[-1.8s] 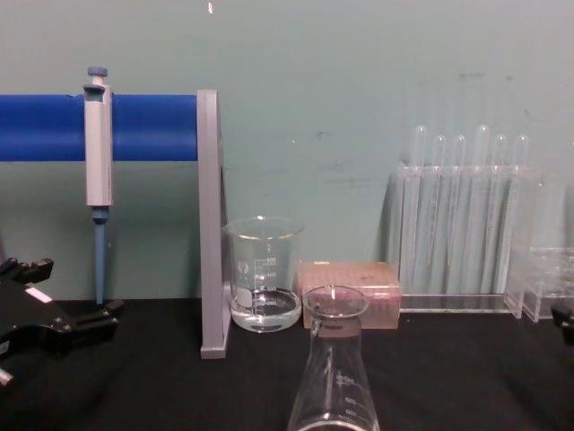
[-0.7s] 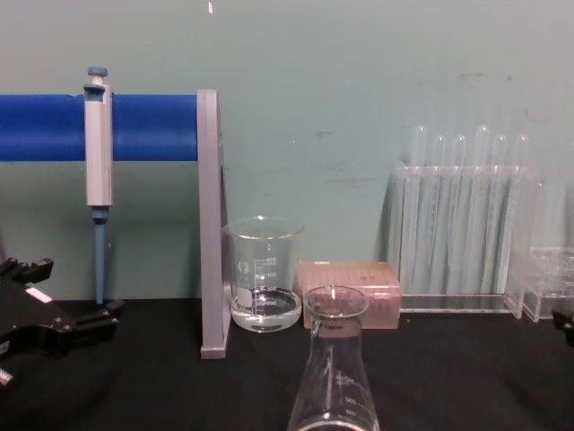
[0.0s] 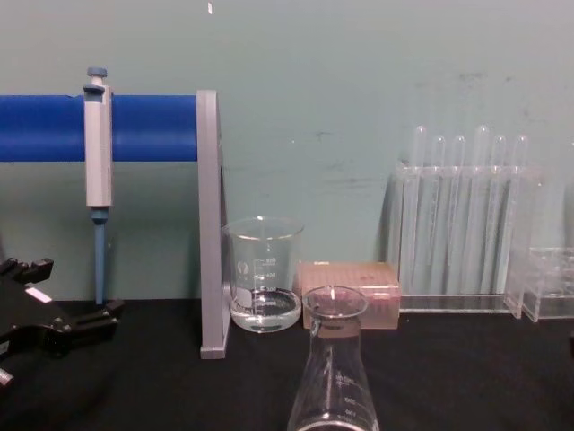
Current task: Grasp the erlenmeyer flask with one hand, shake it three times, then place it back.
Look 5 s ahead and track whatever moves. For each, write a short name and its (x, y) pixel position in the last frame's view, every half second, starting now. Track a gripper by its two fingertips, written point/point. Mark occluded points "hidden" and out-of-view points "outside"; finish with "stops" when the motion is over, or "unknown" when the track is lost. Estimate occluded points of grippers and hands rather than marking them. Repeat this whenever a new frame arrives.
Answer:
robot's right gripper: outside (510, 344)/(548, 294) (441, 369)/(474, 315) (402, 371)/(433, 318) (363, 369)/(394, 317) (330, 358)/(362, 309) (307, 350)/(341, 302) stops

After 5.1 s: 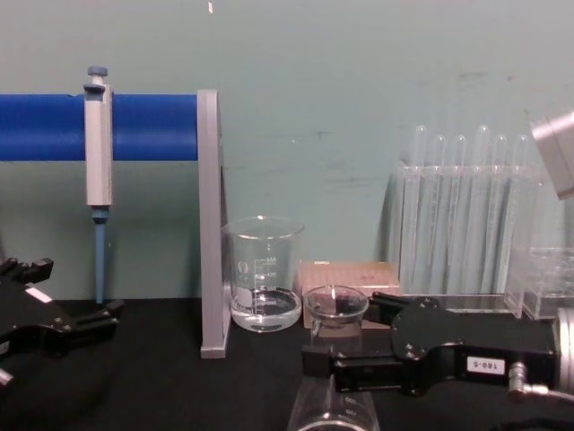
glass erlenmeyer flask: (334, 391) (335, 390) (336, 389) (339, 377) (353, 324) (407, 237) (430, 200) (326, 217) (218, 237) (266, 221) (493, 192)
robot's right gripper: (304, 353)/(337, 304) (306, 345)/(330, 310) (312, 338)/(327, 316) (312, 338)/(327, 316) (325, 281)/(343, 262) (395, 154)/(422, 143) (434, 135)/(464, 127) (323, 151)/(350, 139) (167, 165)/(197, 148) (236, 153)/(266, 139) (478, 129)/(512, 118)

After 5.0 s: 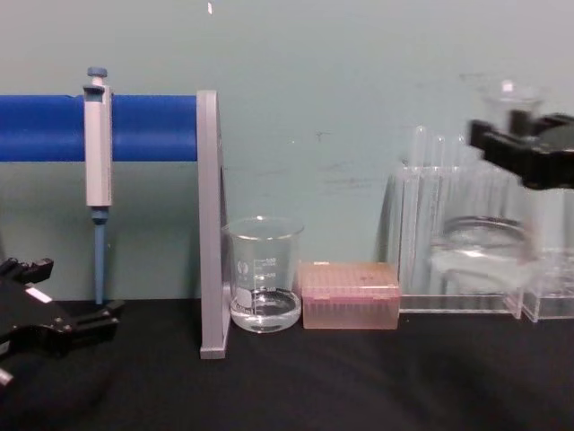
glass erlenmeyer flask: (493, 192) (545, 192) (503, 201) (460, 209) (417, 218) (421, 226) (425, 233) (353, 243) (327, 247) (323, 263) (320, 283)
robot's right gripper: (478, 129)/(512, 118) (536, 130)/(572, 120) (380, 148)/(412, 137) (268, 165)/(300, 151) (390, 155)/(422, 143) (520, 166)/(555, 154) (439, 169)/(471, 159) (322, 176)/(352, 165) (308, 180)/(339, 169) (301, 182)/(332, 170) (294, 208)/(323, 194)

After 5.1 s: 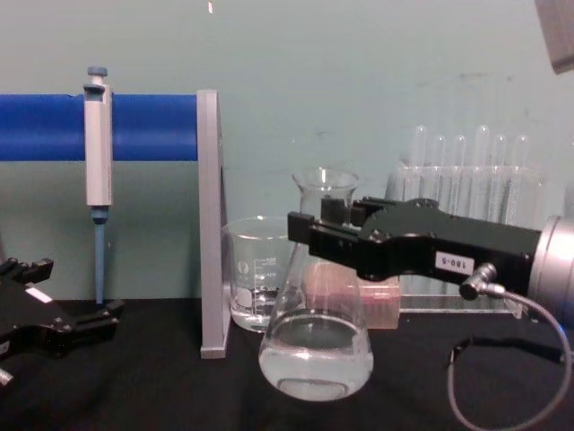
glass erlenmeyer flask: (319, 286) (323, 319) (327, 352) (329, 375) (327, 383) (326, 390) (326, 390) stops
robot's right gripper: (295, 219)/(323, 205) (299, 265)/(325, 248) (299, 302)/(324, 284) (300, 322)/(324, 302) (298, 331)/(321, 312) (298, 338)/(322, 320) (298, 340)/(322, 321) (299, 340)/(322, 321) (292, 347)/(327, 319) (285, 354)/(337, 312) (285, 353)/(337, 312)

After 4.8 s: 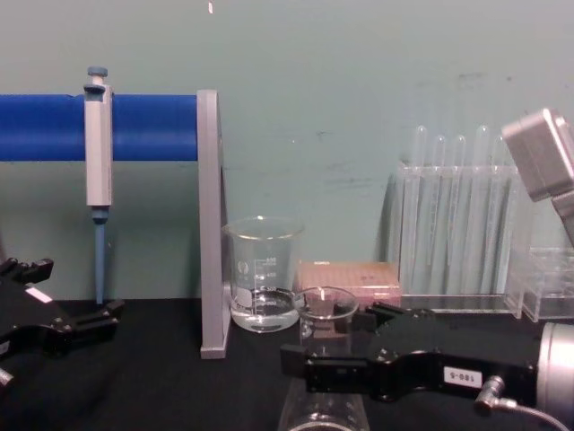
robot's right gripper: (285, 354)/(337, 312) (285, 355)/(336, 313) (315, 382)/(364, 338) (383, 395)/(429, 354) (418, 296)/(478, 268) (431, 263)/(500, 236) (440, 341)/(506, 311) (436, 345)/(501, 315) stops

